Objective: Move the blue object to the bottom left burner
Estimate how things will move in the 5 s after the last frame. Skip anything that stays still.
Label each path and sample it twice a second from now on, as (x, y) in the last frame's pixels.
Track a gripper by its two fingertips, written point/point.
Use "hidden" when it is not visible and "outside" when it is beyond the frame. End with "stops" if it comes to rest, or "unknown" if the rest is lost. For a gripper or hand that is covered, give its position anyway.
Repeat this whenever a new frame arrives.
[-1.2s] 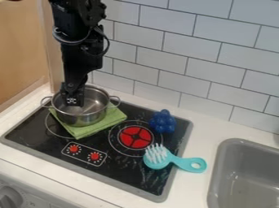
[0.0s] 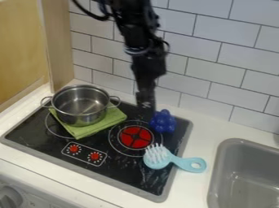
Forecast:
blue toy grapes: (163, 122) (163, 122) (162, 122) (161, 121) (156, 112) (129, 94) (68, 79) hidden (1, 118) (3, 122) (7, 128)
black robot gripper: (147, 112)/(143, 102) (165, 125)/(162, 113) (168, 134)/(167, 120) (166, 135)/(165, 122) (162, 126)/(162, 116) (137, 110)/(136, 99) (78, 97)/(77, 87) (17, 102)/(16, 91) (11, 124)/(11, 113) (14, 137)/(14, 126) (16, 141)/(16, 128)

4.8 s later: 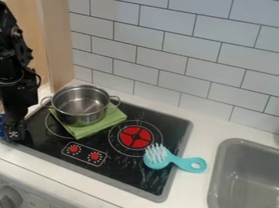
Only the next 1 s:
black robot gripper: (15, 141)/(16, 129) (17, 142)/(17, 128) (14, 138)/(13, 123)

